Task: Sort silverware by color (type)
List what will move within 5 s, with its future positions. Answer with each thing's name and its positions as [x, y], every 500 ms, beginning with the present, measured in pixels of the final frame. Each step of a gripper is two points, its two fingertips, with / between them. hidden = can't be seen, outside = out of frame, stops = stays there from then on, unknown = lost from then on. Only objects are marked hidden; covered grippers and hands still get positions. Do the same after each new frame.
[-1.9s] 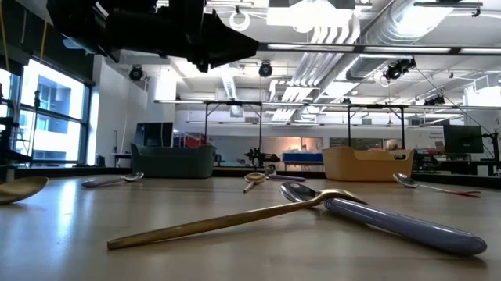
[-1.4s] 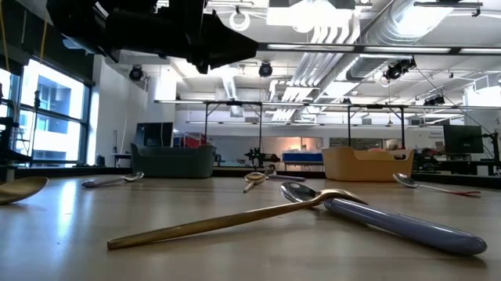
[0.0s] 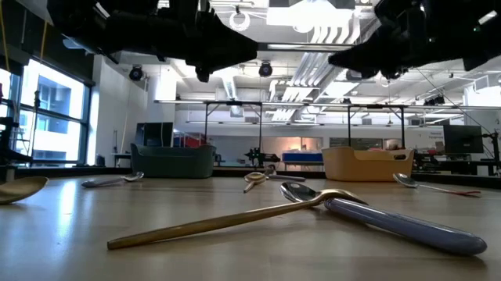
gold spoon: [247, 216] [247, 216] [247, 216] [247, 216] [247, 216] [247, 216] [247, 215] [241, 197] [246, 124] [297, 76] [307, 37]
purple-handled spoon: [384, 219] [384, 219] [384, 219] [384, 219] [384, 219] [384, 219] [383, 219] [360, 221] [237, 223] stops
robot's left gripper: [257, 54]/[258, 47] [260, 77]/[260, 77] [239, 115]/[239, 115] [253, 151]/[257, 146] [260, 130]/[262, 117] [279, 163]/[291, 153] [277, 208]/[289, 208] [236, 230]/[236, 230] [254, 119]/[254, 119] [306, 65]/[306, 65] [311, 33]/[311, 33]
robot's right gripper: [328, 60]/[328, 60] [328, 76]/[328, 76] [338, 73]/[338, 73] [340, 76]/[340, 76] [341, 78]/[341, 78] [340, 85]/[340, 85] [341, 82]/[341, 82] [341, 83]/[341, 83] [341, 82]/[341, 82] [341, 80]/[341, 80] [339, 47]/[338, 52]

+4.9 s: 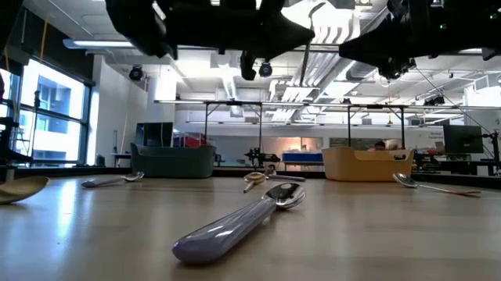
gold spoon: [308, 41] [306, 17] [308, 21] [323, 42] [346, 84] [364, 130] [364, 144] [363, 152] [364, 155] [366, 156] hidden
robot's left gripper: [312, 35]/[312, 35] [308, 17]/[308, 17] [309, 14]/[309, 14] [305, 47]/[312, 38] [280, 67]/[286, 59] [243, 78]/[246, 74] [226, 88]/[228, 85] [213, 91]/[214, 88] [211, 96]/[212, 93] [208, 99]/[210, 97] [209, 99]/[210, 97]
robot's right gripper: [339, 49]/[338, 52] [322, 34]/[322, 45] [297, 44]/[297, 45] [306, 57]/[307, 57] [353, 107]/[354, 107] [377, 145]/[377, 145] [378, 143]/[378, 143] [389, 155]/[389, 155] [391, 159]/[391, 159] [389, 161]/[389, 161] [384, 163]/[384, 161]

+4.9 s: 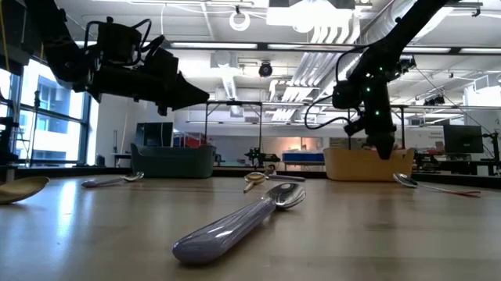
purple-handled spoon: [276, 177] [276, 177] [276, 177] [276, 177] [273, 177] [273, 177] [277, 177] [280, 177] [282, 177] [269, 160] [252, 138]
robot's left gripper: [208, 99]/[210, 97] [209, 106]/[210, 104] [208, 105]/[208, 104] [192, 109]/[192, 109] [191, 104]/[191, 104] [197, 96]/[197, 96] stops
robot's right gripper: [386, 163]/[386, 161] [364, 141]/[364, 140] [293, 119]/[293, 120] [284, 163]/[289, 163] [287, 178]/[289, 178] [285, 178]/[291, 177] [291, 179]/[294, 179] [289, 165]/[289, 165] [290, 163]/[292, 163] [284, 180]/[290, 179] [285, 180]/[286, 179]

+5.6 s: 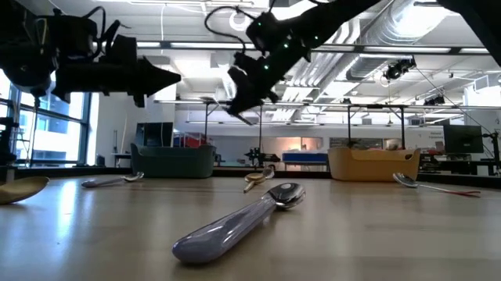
purple-handled spoon: [231, 112] [197, 118] [186, 131] hidden hidden hidden hidden hidden hidden hidden hidden
robot's left gripper: [182, 77]/[182, 77] [181, 75]/[181, 75] [182, 77]/[182, 77] [182, 77]/[182, 77] [182, 76]/[182, 76] [182, 75]/[182, 75] [187, 89]/[187, 89] [199, 111]/[199, 111] [218, 135]/[222, 131] [243, 148]/[255, 145] [242, 179]/[255, 179]
robot's right gripper: [233, 112]/[234, 112] [194, 114]/[196, 115] [189, 133]/[190, 133] [189, 138]/[193, 139] [195, 121]/[197, 122] [192, 117]/[192, 117] [232, 101]/[232, 101] [293, 85]/[293, 85] [304, 84]/[304, 84] [299, 75]/[299, 75] [300, 66]/[300, 66]

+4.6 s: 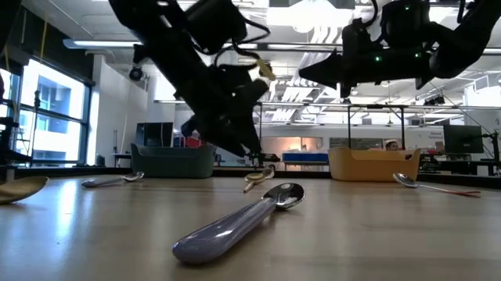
gold spoon: [254, 181] [254, 181] [232, 183] [253, 123] [271, 75] [276, 70] [281, 65] [321, 99] [360, 133] hidden hidden
robot's left gripper: [245, 155]/[259, 153] [244, 182]/[256, 181] [246, 184]/[246, 184] [271, 110]/[271, 110] [280, 63]/[280, 63] [286, 58]/[286, 58] [284, 57]/[284, 56] [284, 87]/[290, 81] [293, 69]/[297, 65] [287, 60]/[290, 57] [284, 73]/[287, 70]
robot's right gripper: [299, 73]/[299, 73] [302, 62]/[302, 62] [304, 58]/[304, 58] [303, 71]/[304, 72] [302, 74]/[305, 82] [278, 65]/[280, 72] [274, 75]/[275, 76] [309, 103]/[310, 103] [363, 139]/[363, 139] [378, 164]/[378, 164] [378, 169]/[378, 166]

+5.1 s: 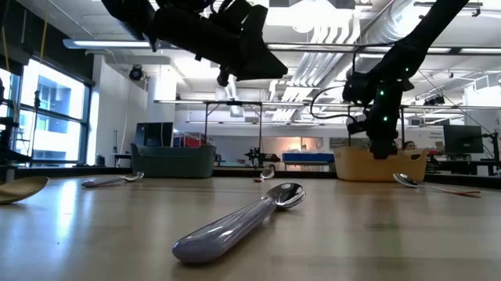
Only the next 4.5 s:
red-handled spoon: [432, 187] [432, 187] [432, 187] [428, 180] [424, 173] [421, 169] hidden hidden hidden hidden
robot's left gripper: [283, 74]/[286, 71] [265, 85]/[265, 84] [246, 93]/[246, 93] [245, 89]/[245, 88] stops
robot's right gripper: [376, 166]/[376, 162] [369, 124]/[370, 124] [397, 143]/[401, 144] [418, 183]/[429, 185] [425, 190]/[427, 190] [396, 139]/[396, 139] [476, 48]/[476, 48] outside outside outside

